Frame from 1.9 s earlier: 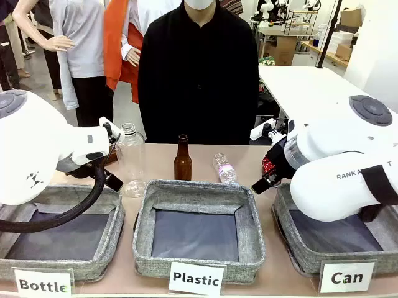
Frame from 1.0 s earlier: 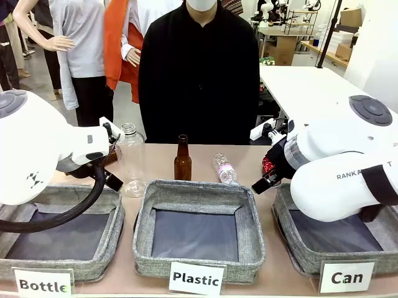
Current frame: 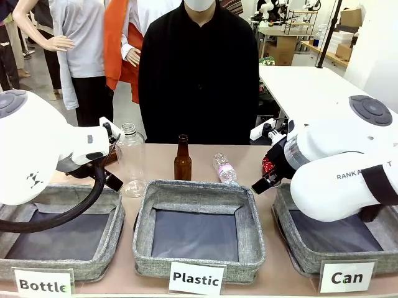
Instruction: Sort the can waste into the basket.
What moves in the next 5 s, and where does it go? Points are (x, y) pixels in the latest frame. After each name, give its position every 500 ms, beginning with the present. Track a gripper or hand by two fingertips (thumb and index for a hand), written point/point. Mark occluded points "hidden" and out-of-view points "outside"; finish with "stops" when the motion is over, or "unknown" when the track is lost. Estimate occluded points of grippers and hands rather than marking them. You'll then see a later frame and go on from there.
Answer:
large clear plastic bottle: (132, 161) (132, 161) (132, 161) (132, 161) (132, 161) (132, 161) (132, 161) (132, 161) (135, 157) (144, 146) (153, 136)
hand on the left: outside outside outside outside outside outside outside outside (154, 135)/(118, 141) (162, 128)/(130, 138) (171, 122)/(142, 135)
robot's left gripper: (120, 190)/(98, 176) (139, 199)/(118, 189) (97, 162)/(85, 169) outside outside stops
robot's right gripper: (275, 174)/(254, 189) (271, 180)/(249, 189) (313, 166)/(302, 154) outside outside outside outside outside (355, 157)/(332, 142) (325, 161)/(296, 155) (323, 160)/(293, 155)

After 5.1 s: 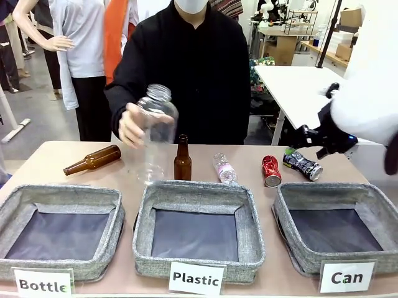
crushed red can: (271, 171) (271, 171) (271, 171) (271, 171) (271, 171) (273, 171) (277, 168) (296, 149) (312, 141) (323, 150) (335, 159)
large clear plastic bottle: (155, 134) (195, 209) (197, 222) stops
brown glass bottle: (95, 160) (95, 160) (95, 160) (95, 160) (95, 160) (95, 160) (95, 160) (95, 160) (92, 160) (86, 160) (81, 160)
hand on the left: (172, 120)/(144, 135) (210, 213)/(200, 225) (208, 218)/(198, 231) (149, 115)/(149, 122) outside outside outside outside (147, 133)/(139, 137) (132, 138)/(118, 144) (117, 143)/(96, 150)
robot's right gripper: (317, 158)/(288, 153) (287, 163)/(260, 160) (280, 174)/(255, 174) (282, 170)/(257, 170) (270, 173)/(267, 173) (275, 174)/(264, 174) (270, 175)/(270, 175) (274, 159)/(274, 159) (310, 163)/(310, 163) (336, 181)/(336, 181) (336, 181)/(336, 181)

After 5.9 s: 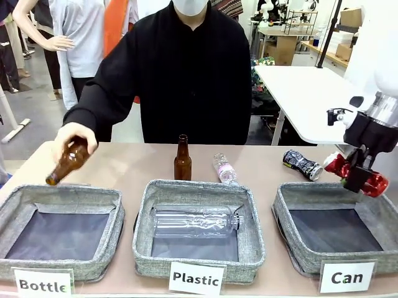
crushed red can: (356, 175) (368, 179) (368, 181) (349, 222) (326, 231) (322, 233) stops
small water bottle with pink label: (226, 171) (226, 171) (226, 171) (226, 171) (226, 171) (226, 171) (226, 171) (226, 171) (225, 171) (227, 170) (235, 165)
brown glass bottle: (70, 160) (71, 212) (78, 229) (74, 232) (73, 232) (75, 231) stops
hand on the left: (91, 153)/(57, 161) (86, 198)/(66, 210) (90, 204)/(77, 219) (136, 144)/(128, 149) outside outside outside outside outside outside outside
hand on the right: outside outside outside outside outside outside outside (201, 126)/(203, 132) (208, 150)/(215, 158) (215, 165)/(228, 173) (224, 158)/(242, 167)
robot's right gripper: (340, 190)/(340, 190) (359, 198)/(359, 198) (354, 189)/(373, 206) (352, 187)/(377, 209) (353, 186)/(379, 209) (351, 183)/(365, 190) (350, 157)/(349, 136) (348, 153)/(345, 128) stops

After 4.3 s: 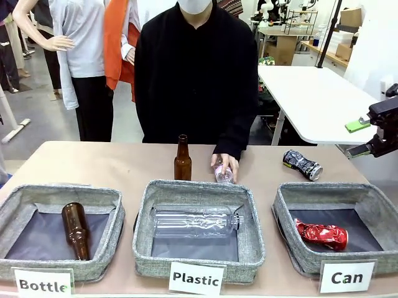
dented black can: (303, 165) (303, 165) (303, 165) (303, 165) (303, 165) (303, 165) (303, 165) (303, 165) (303, 165) (302, 165) (308, 154)
small water bottle with pink label: (224, 171) (231, 167) (240, 162) (226, 198) (211, 234) (205, 248) stops
hand on the right: (212, 165)/(223, 173) (220, 162)/(236, 171) (231, 153)/(251, 161) (217, 172)/(231, 180) (203, 191)/(212, 198) (206, 147)/(212, 153) (210, 130)/(215, 138) outside outside outside outside
robot's right gripper: (349, 154)/(346, 130) (349, 154)/(346, 130) (347, 149)/(332, 134) (352, 137)/(326, 137) (343, 143)/(319, 146) (324, 145)/(305, 152) (307, 157)/(293, 166) (306, 162)/(292, 171) (299, 167)/(296, 169) (298, 167)/(296, 168) (303, 161)/(296, 165)

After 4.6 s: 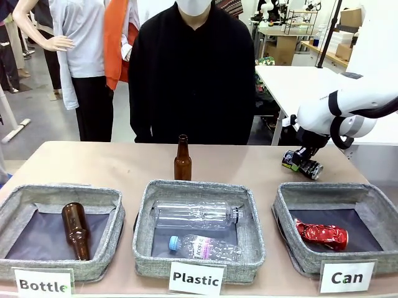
dented black can: (302, 165) (310, 151) (343, 156) (361, 175) (346, 189) (330, 198) (332, 200) (335, 202) stops
brown glass bottle: (183, 162) (183, 162) (183, 162) (179, 161) (119, 172) (59, 186) (56, 202) (52, 218) (51, 225) stops
hand on the left: outside (165, 139)/(160, 144) (187, 153)/(173, 160) (189, 161)/(176, 171) (131, 172)/(109, 181) (76, 179)/(46, 186) (86, 162)/(65, 168) (96, 146)/(84, 149) outside outside outside
robot's left gripper: outside outside outside outside outside outside outside outside outside outside (2, 128)/(4, 166)
robot's right gripper: (301, 166)/(294, 169) (306, 156)/(299, 159) (339, 153)/(334, 159) (359, 182)/(364, 192) (357, 178)/(362, 190) (357, 172)/(366, 193) (355, 171)/(362, 190) (353, 170)/(360, 189) (349, 168)/(355, 171) (353, 146)/(362, 115) (351, 139)/(361, 105)

